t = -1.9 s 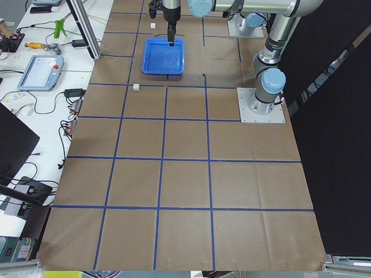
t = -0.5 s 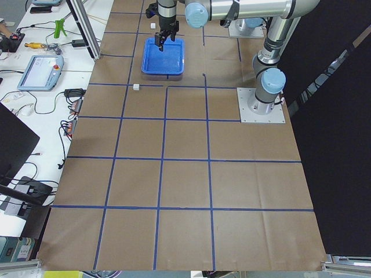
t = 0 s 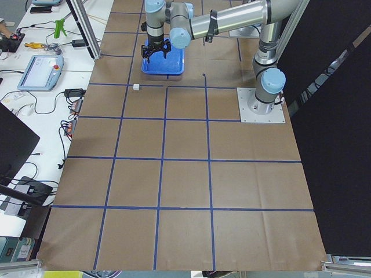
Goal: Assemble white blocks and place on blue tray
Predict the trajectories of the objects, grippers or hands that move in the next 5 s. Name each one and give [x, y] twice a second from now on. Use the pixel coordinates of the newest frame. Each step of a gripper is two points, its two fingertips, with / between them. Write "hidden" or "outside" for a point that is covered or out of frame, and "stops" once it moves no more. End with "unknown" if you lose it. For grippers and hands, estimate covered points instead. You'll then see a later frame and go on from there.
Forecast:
small white block: [136, 87] [136, 87] [136, 87] [136, 87] [136, 87] [142, 77] [148, 67] [154, 57] [163, 58] [167, 59] [167, 59]
robot's left gripper: [150, 62]/[165, 58] [144, 75]/[159, 73] [137, 83]/[152, 82] [133, 86]/[147, 87] [133, 88]/[146, 89] [136, 87]/[141, 87] [140, 79]/[145, 79] [152, 59]/[158, 59] [164, 60]/[169, 59] stops
robot's right gripper: outside outside outside outside [161, 5]/[149, 6] [160, 13]/[148, 13] [159, 18]/[147, 18] [162, 23]/[151, 23] [161, 23]/[151, 23] [157, 24]/[152, 24] [155, 20]/[151, 20]

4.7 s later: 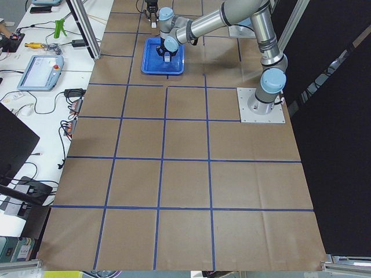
small white block: [154, 25] [157, 25] [161, 25] [163, 29] [164, 41] [165, 50] [166, 54] stops
robot's left gripper: [165, 60]/[170, 60] [161, 56]/[172, 56] [164, 43]/[177, 43] [171, 33]/[187, 30] [170, 28]/[185, 24] [168, 28]/[181, 23] [171, 30]/[181, 21] [178, 30]/[183, 19] [175, 30]/[177, 19] stops
robot's right gripper: [156, 23]/[152, 23] [156, 18]/[152, 17] [165, 17]/[160, 17] [167, 29]/[162, 29] [167, 42]/[163, 42] [168, 51]/[163, 50] [169, 54]/[164, 54] stops

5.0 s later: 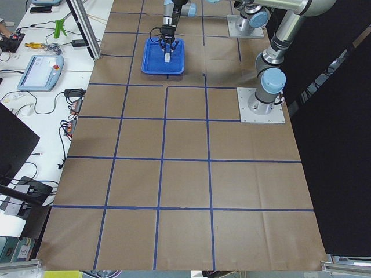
robot's right gripper: [170, 55]/[165, 55] [170, 55]/[164, 54] [171, 54]/[162, 53] [171, 48]/[159, 45] [171, 32]/[161, 28] [171, 8]/[167, 1] outside outside outside stops

